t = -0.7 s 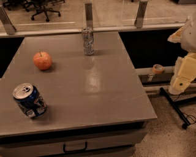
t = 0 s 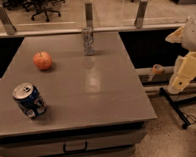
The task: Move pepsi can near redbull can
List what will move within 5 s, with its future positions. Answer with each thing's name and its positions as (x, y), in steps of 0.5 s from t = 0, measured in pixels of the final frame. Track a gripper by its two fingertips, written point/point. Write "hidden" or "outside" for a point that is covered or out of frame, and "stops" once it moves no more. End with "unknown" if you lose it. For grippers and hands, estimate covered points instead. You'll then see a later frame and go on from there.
blue pepsi can: (30, 101) (30, 101) (30, 101) (30, 101) (30, 101) (30, 101) (30, 101) (30, 101) (30, 101) (29, 101) (36, 97)
robot gripper: (166, 39)/(169, 91) (159, 43)/(160, 97) (134, 47)/(133, 107) (98, 51)/(95, 118) (85, 54)/(78, 123) (80, 59)/(68, 127) (70, 67)/(52, 131) (59, 73)/(38, 133) (47, 78)/(26, 131) (32, 86)/(17, 123) (35, 86)/(26, 110)

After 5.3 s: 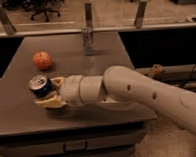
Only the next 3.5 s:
blue pepsi can: (44, 91) (68, 78) (84, 68) (90, 60) (95, 54) (96, 53) (96, 52) (98, 51)
robot gripper: (43, 82)/(35, 102) (68, 70)/(60, 86) (85, 61)/(76, 75) (92, 54)/(82, 65) (97, 49)/(87, 58) (98, 47)/(87, 56) (98, 47)/(88, 55) (101, 46)/(86, 61)

